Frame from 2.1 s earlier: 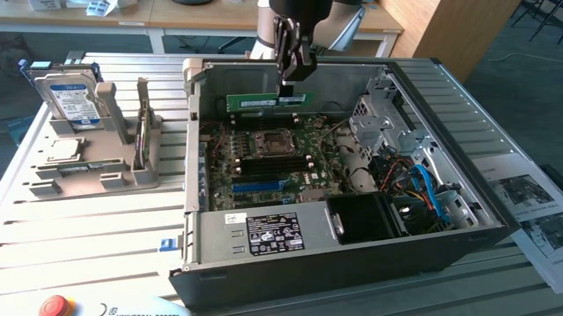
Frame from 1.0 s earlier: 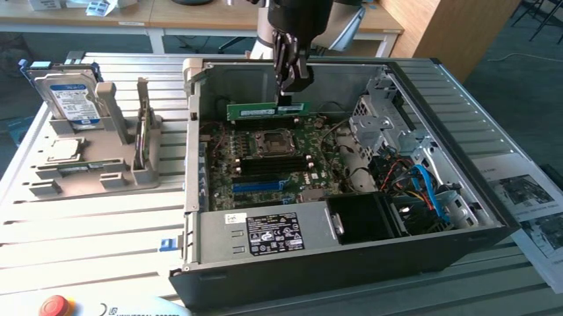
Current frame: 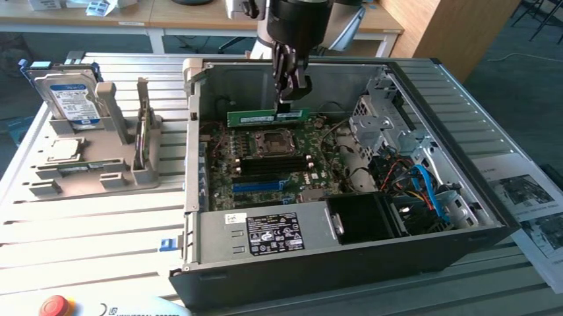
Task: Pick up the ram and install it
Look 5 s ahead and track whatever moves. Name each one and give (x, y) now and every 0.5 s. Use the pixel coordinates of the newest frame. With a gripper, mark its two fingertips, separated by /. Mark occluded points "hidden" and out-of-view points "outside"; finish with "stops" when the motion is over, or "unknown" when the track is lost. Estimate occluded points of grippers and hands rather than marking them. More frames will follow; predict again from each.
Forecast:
green RAM stick: (268, 117) (271, 118) (277, 117) (282, 117) (282, 116) (282, 114) (282, 114) (282, 114) (282, 116) (281, 119) (281, 122)
gripper: (280, 112)/(280, 113) (282, 112)/(283, 113) (290, 112)/(290, 113) (294, 112)/(294, 112) (294, 111)/(294, 112) (294, 109)/(294, 110) (294, 109)/(294, 110) (294, 109)/(294, 110) (294, 111)/(294, 111) (293, 115)/(293, 115) (293, 118)/(293, 119)

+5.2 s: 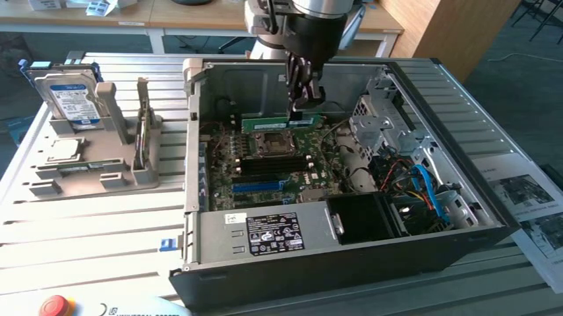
green RAM stick: (281, 124) (280, 126) (280, 128) (279, 130) (279, 132) (278, 134) (278, 136) (278, 137) stops
gripper: (292, 119)/(292, 120) (292, 122)/(292, 123) (291, 124)/(291, 125) (291, 126)/(291, 126) (291, 128)/(291, 128) (290, 130)/(290, 131) (290, 133)/(290, 133) stops

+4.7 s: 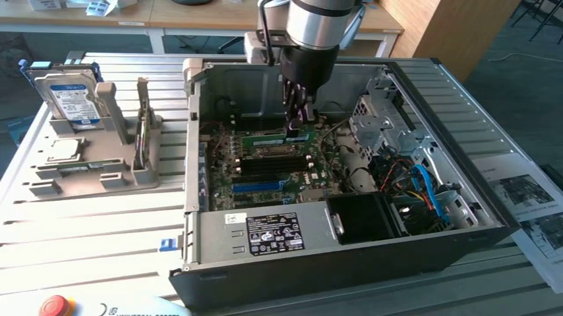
green RAM stick: (278, 140) (278, 141) (278, 141) (277, 142) (277, 142) (277, 143) (276, 145) (276, 147) (275, 149) stops
gripper: (289, 136)/(289, 137) (289, 137)/(289, 137) (289, 137)/(289, 137) (289, 137)/(289, 137) (289, 138)/(289, 139) (288, 140)/(289, 141) (288, 141)/(288, 142) (288, 143)/(288, 144) (287, 146)/(287, 146) stops

